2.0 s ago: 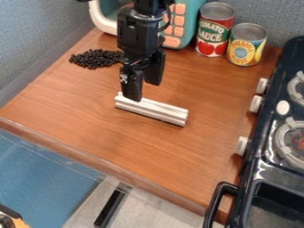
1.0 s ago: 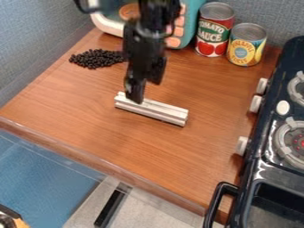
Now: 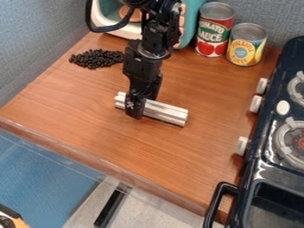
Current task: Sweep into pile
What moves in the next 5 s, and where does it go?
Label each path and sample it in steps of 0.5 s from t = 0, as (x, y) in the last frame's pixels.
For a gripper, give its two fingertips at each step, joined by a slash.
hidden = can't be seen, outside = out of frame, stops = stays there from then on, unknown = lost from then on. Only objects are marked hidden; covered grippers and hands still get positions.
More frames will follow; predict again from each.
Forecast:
silver metal bar: (151, 109) (152, 108) (137, 100) (107, 77) (77, 53) (55, 35) (46, 42) (41, 41) (47, 38) (52, 35) (60, 42)
black robot gripper: (134, 118)/(151, 100) (141, 115)/(151, 101) (125, 104)/(135, 92) (96, 80)/(108, 71) (66, 55)/(81, 49) (44, 38)/(62, 37) (37, 45)/(54, 49) (33, 42)/(51, 48) (39, 38)/(56, 44) (46, 33)/(62, 40) (55, 40)/(70, 47)

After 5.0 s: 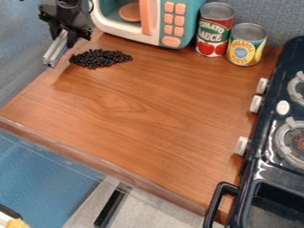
silver metal bar: (60, 42) (63, 43) (65, 43) (64, 45) (64, 45) (65, 45) (65, 46) (74, 55) (76, 56) (78, 57) (87, 59)
pile of black beans: (100, 59) (100, 59) (100, 59) (100, 59) (100, 59) (100, 59) (100, 59) (101, 60) (102, 61) (102, 61) (106, 63)
black robot gripper: (55, 40)/(70, 47) (57, 40)/(72, 48) (59, 40)/(74, 49) (58, 41)/(72, 49) (58, 41)/(72, 50) (59, 41)/(72, 50) (59, 42)/(73, 51) (70, 51)/(83, 61) (71, 52)/(85, 62) (73, 52)/(87, 62) (83, 54)/(96, 64)

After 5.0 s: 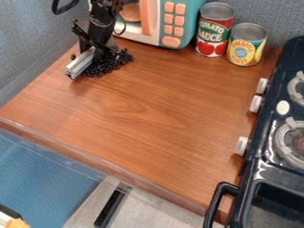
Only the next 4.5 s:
silver metal bar: (87, 59) (93, 63) (100, 67) (108, 71) (116, 73) (123, 78) (121, 72) (98, 67) (74, 72) (54, 77)
pile of black beans: (106, 63) (112, 66) (117, 69) (123, 72) (130, 74) (136, 76) (140, 77) stops
black robot gripper: (83, 54)/(96, 64) (89, 59)/(103, 69) (96, 64)/(110, 73) (103, 67)/(117, 77) (112, 69)/(126, 79) (120, 74)/(134, 84) (117, 68)/(132, 77) (94, 62)/(110, 71) (68, 68)/(85, 76) (47, 73)/(65, 81)

